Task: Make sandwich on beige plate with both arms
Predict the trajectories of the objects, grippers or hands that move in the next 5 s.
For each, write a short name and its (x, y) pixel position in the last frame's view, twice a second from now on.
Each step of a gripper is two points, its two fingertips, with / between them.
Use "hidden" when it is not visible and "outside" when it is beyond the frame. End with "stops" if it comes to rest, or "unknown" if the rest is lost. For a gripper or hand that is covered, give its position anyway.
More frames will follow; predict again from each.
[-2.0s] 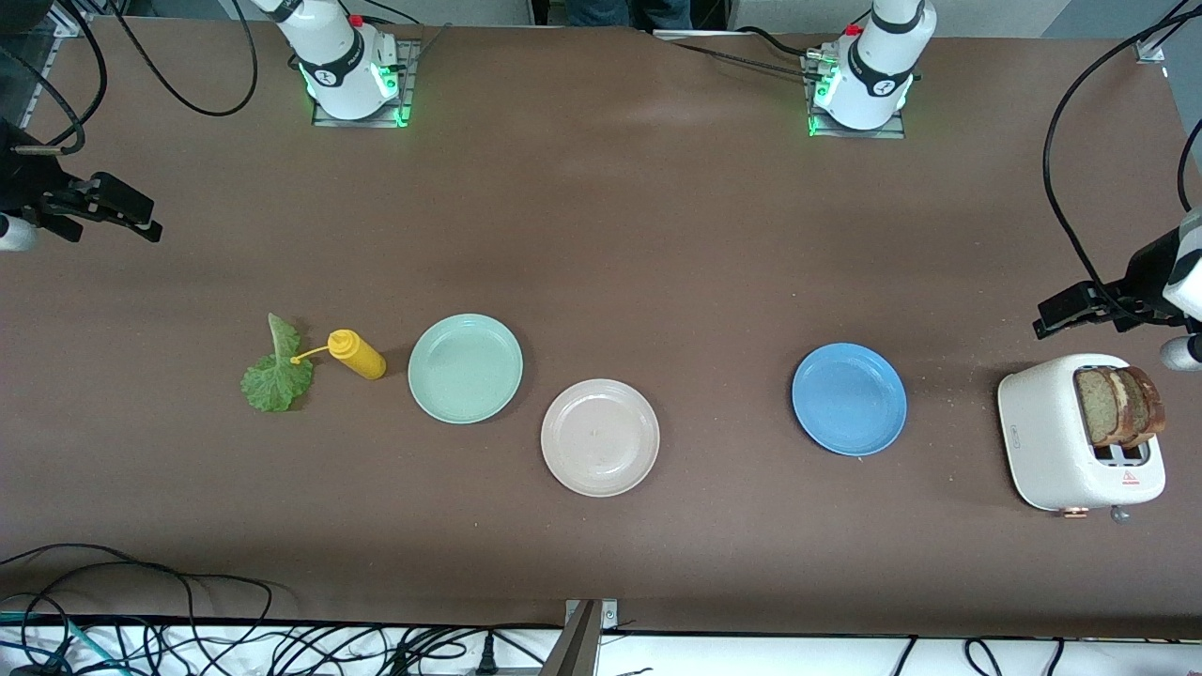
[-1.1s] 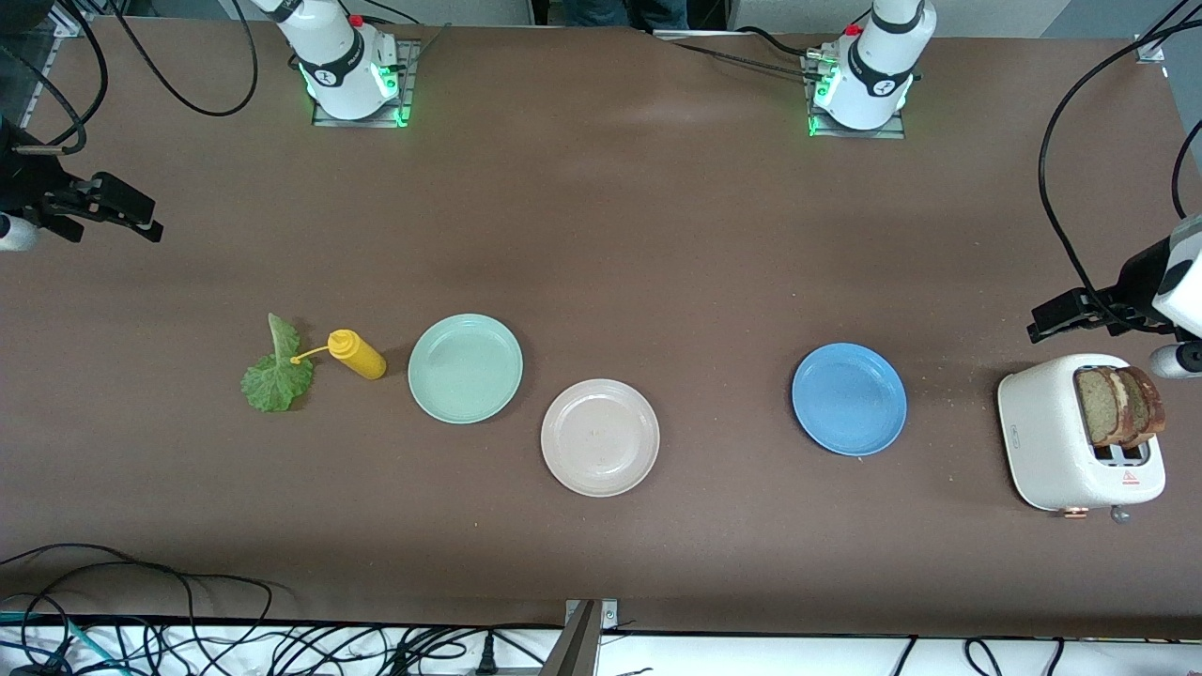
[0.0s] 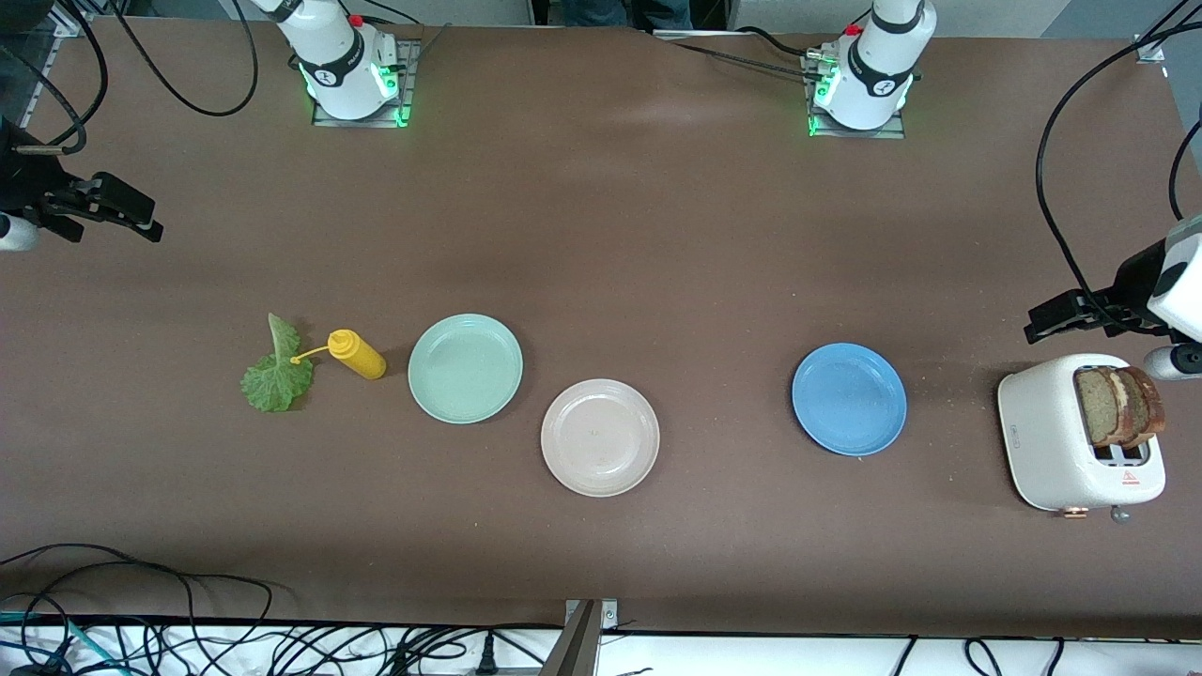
robot's left gripper: (1030, 335)/(1102, 329) (1028, 335)/(1100, 329) (1028, 335)/(1100, 329) (1028, 335)/(1100, 329) (1027, 336)/(1099, 330) (1027, 336)/(1098, 330) (1026, 336)/(1098, 330) (1023, 336)/(1095, 330) (1022, 336)/(1094, 330) (1044, 338)/(1116, 331) (1090, 368)/(1156, 359)

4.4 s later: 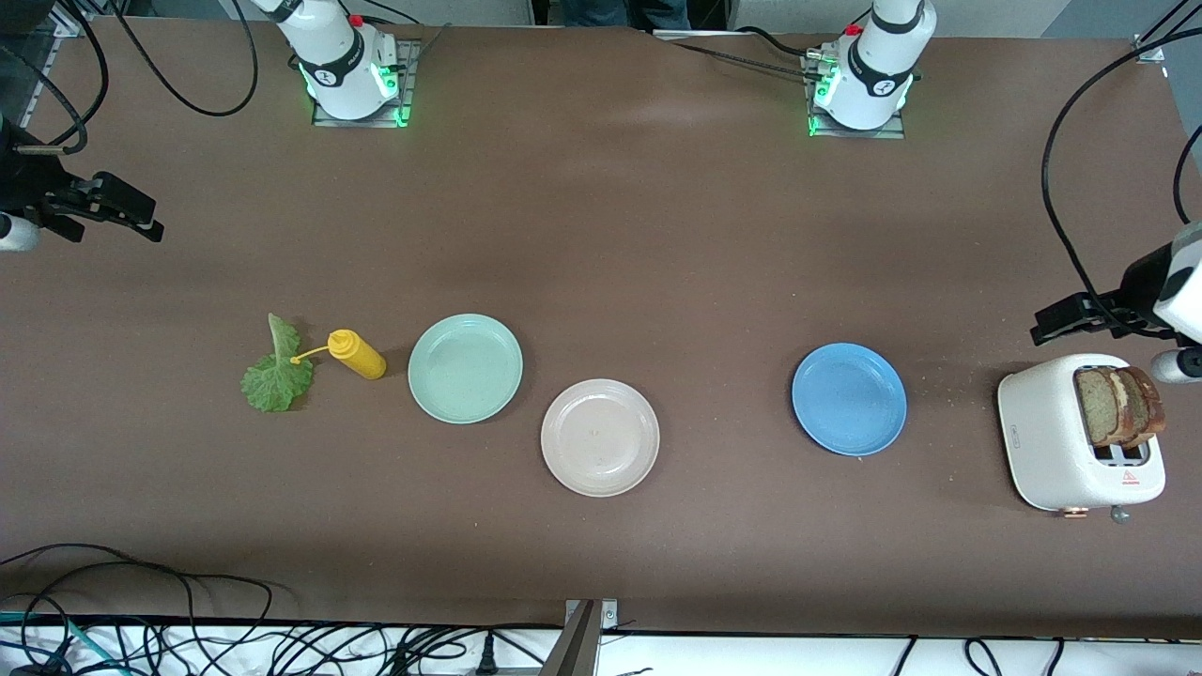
light brown bread slice: (1104, 406) (1104, 406) (1104, 406) (1105, 406) (1107, 409) (1101, 409) (1070, 401) (995, 400) (816, 421) (669, 435) (607, 440)
robot's left gripper: (1035, 337)/(1108, 330) (1085, 360)/(1153, 352) (1075, 400)/(1135, 391) (1082, 402)/(1134, 395) (1091, 403)/(1114, 400) (1127, 413)/(1136, 412) (1155, 397)/(1162, 397) (1017, 382)/(1023, 380) (821, 397)/(825, 394) (669, 424)/(673, 421) (608, 429)/(611, 427)

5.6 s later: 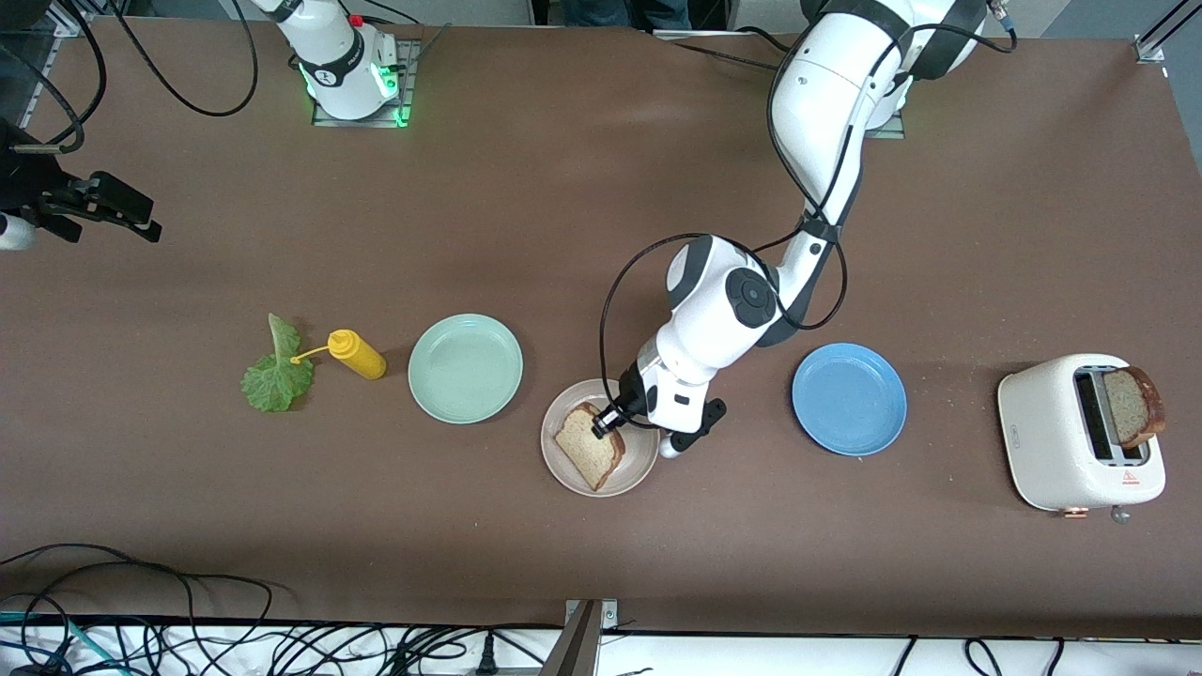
robot's left gripper: (594, 432)/(598, 429) (585, 424)/(588, 421) (583, 431)/(598, 419) (585, 432)/(616, 412) (612, 431)/(646, 410) (629, 439)/(666, 416) (701, 446)/(747, 420) (845, 404)/(903, 386) (953, 382)/(1020, 374) (973, 364)/(1041, 361) (982, 356)/(1050, 352)

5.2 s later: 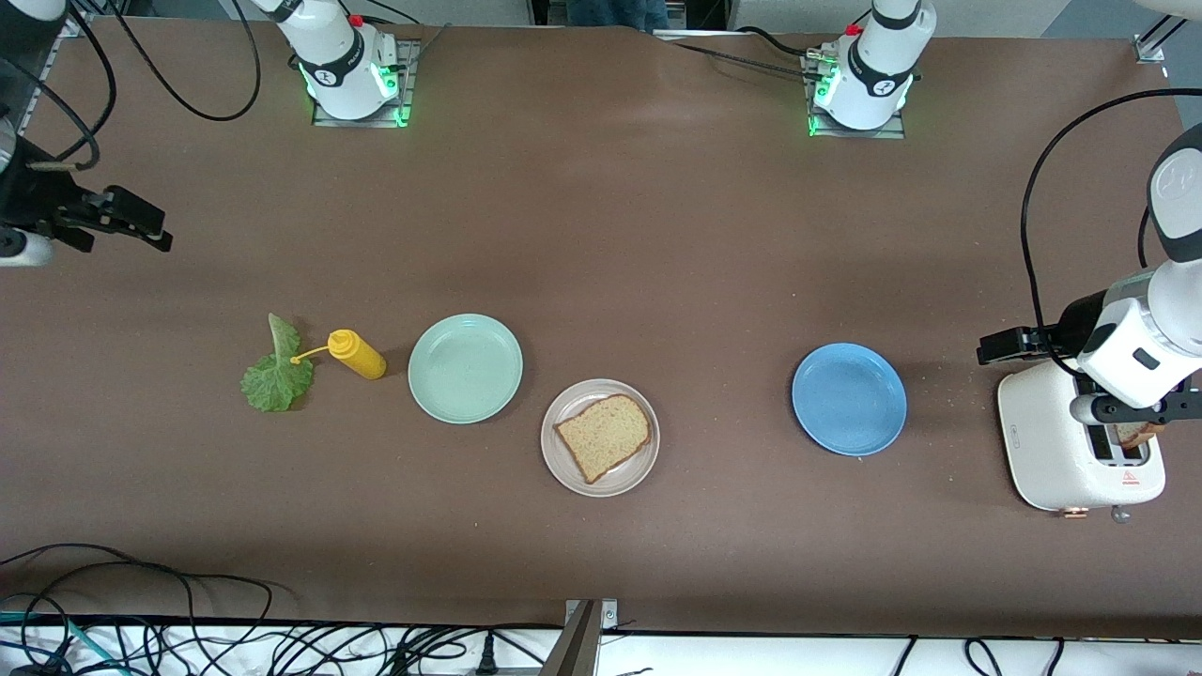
green lettuce leaf: (278, 372) (278, 372) (278, 372) (278, 372) (277, 375) (268, 380) (229, 385) (252, 387) (342, 387) (433, 397) (525, 410)
robot's left gripper: (981, 355)/(1049, 352) (982, 355)/(1050, 352) (983, 355)/(1051, 352) (982, 355)/(1050, 352) (981, 354)/(1049, 352) (981, 354)/(1048, 352) (980, 354)/(1048, 352) (980, 354)/(1047, 352) (980, 354)/(1048, 352) (988, 355)/(1056, 351) (1034, 354)/(1102, 353)
robot's right gripper: (93, 245)/(165, 245) (156, 296)/(217, 296) (197, 328)/(250, 327) (237, 331)/(285, 330) (253, 333)/(290, 332) (269, 341)/(272, 341) (240, 345)/(241, 345) (196, 324)/(198, 324) (339, 326)/(341, 326) (520, 348)/(522, 349) (590, 377)/(593, 378)

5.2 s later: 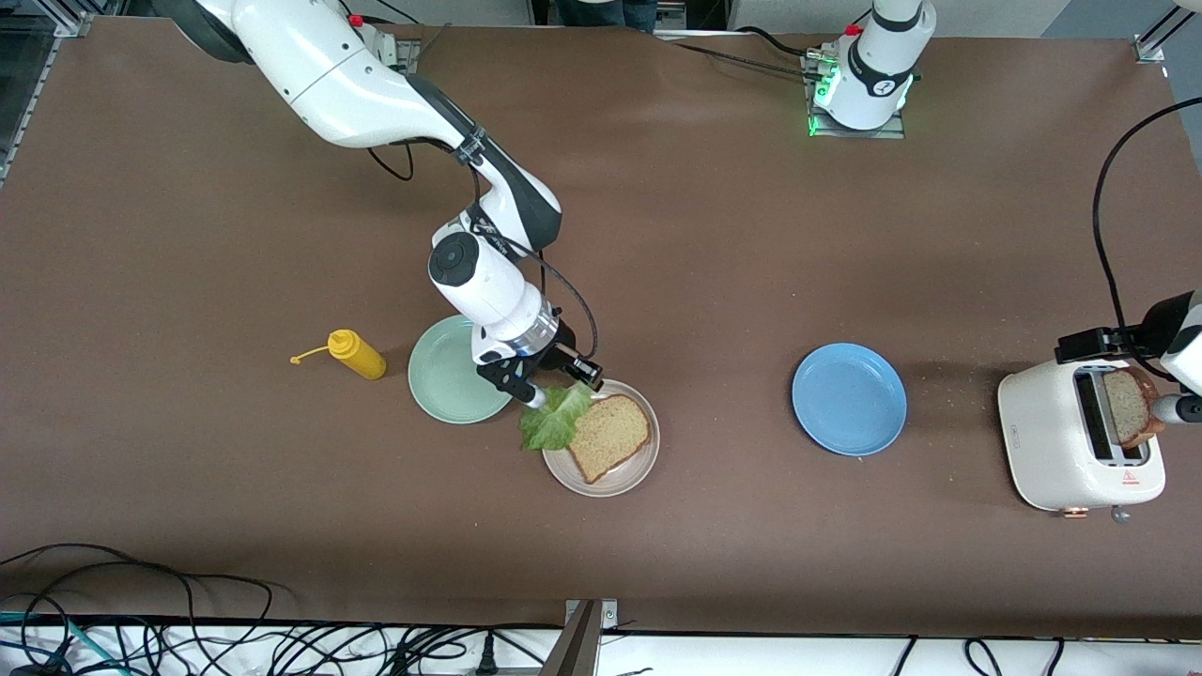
dark-crusted bread slice: (1133, 406) (1133, 406) (1133, 406) (1133, 406) (1133, 406) (1133, 406) (1133, 406) (1134, 406) (1145, 413) (1173, 415) (1167, 398)
robot's left gripper: (1061, 355)/(1134, 352) (1127, 375)/outside (1133, 388)/outside (1134, 388)/outside (1130, 388)/(1199, 384) (1124, 388)/(1193, 384) (1111, 387)/(1171, 383) (1127, 387)/(1140, 386) (1141, 393)/(1150, 392) outside (1197, 363)/outside
robot's right gripper: (588, 382)/(599, 388) (565, 382)/(601, 399) (458, 362)/(513, 370) (295, 318)/(359, 306) (226, 320)/(274, 289) (258, 333)/(286, 289) (300, 352)/(317, 303) (339, 368)/(354, 320) (356, 374)/(369, 335) (365, 369)/(370, 353) (369, 378)/(371, 373)

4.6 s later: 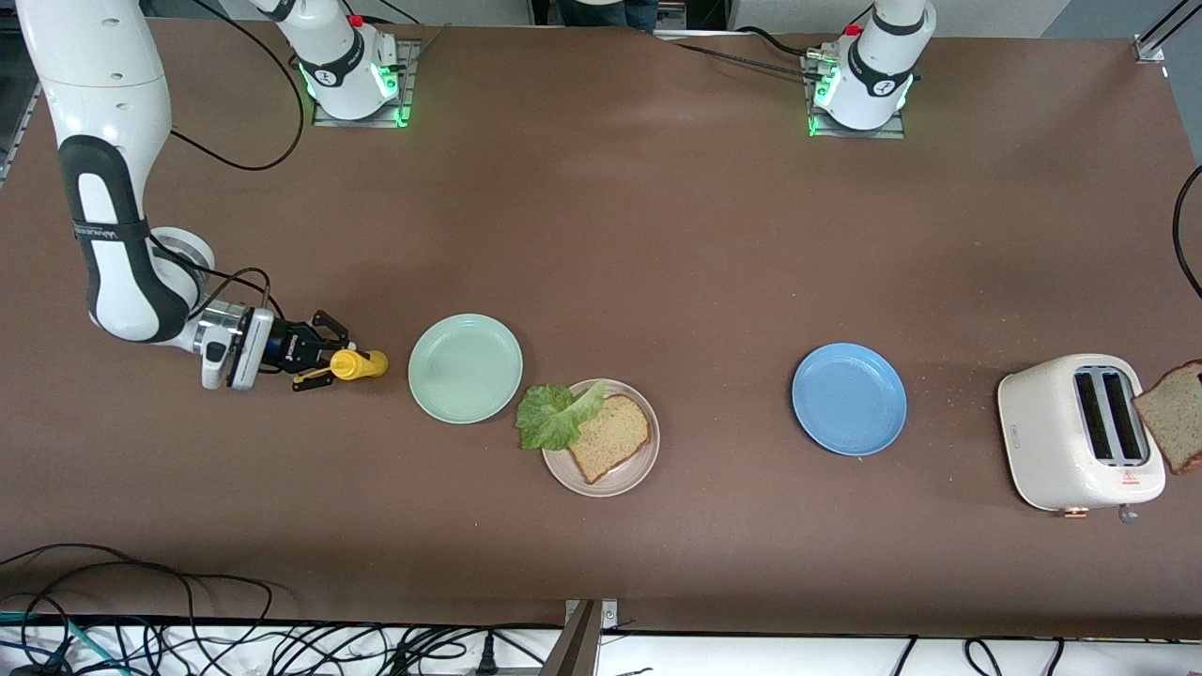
dark-crusted bread slice: (1179, 415) (1164, 394) (1149, 394) (1144, 396) (1140, 396) (1103, 397) (1017, 397) (907, 409) (750, 442) (639, 444) (592, 430)
yellow mustard bottle: (359, 364) (366, 378) (395, 389) (420, 394) (447, 403) (452, 403) (423, 386) (390, 369) (354, 355) stops
robot's left gripper: outside (1191, 359)/(1198, 359) (1174, 358)/(1179, 357) (1167, 360)/(1172, 359) (1162, 359)/(1167, 358) (1156, 359)/(1161, 358) (1090, 366)/(1095, 365) (915, 374)/(919, 371) (744, 419)/(748, 416) (628, 408)/(632, 405) (568, 385)/(572, 382)
robot's right gripper: (365, 372)/(370, 357) (373, 380)/(375, 376) (398, 381)/(401, 377) (425, 401)/(427, 396) (456, 416)/(456, 412) (461, 413)/(462, 409) (417, 383)/(419, 378) (388, 367)/(389, 362) (364, 358)/(364, 353) (353, 356)/(353, 351) (364, 361)/(364, 356)

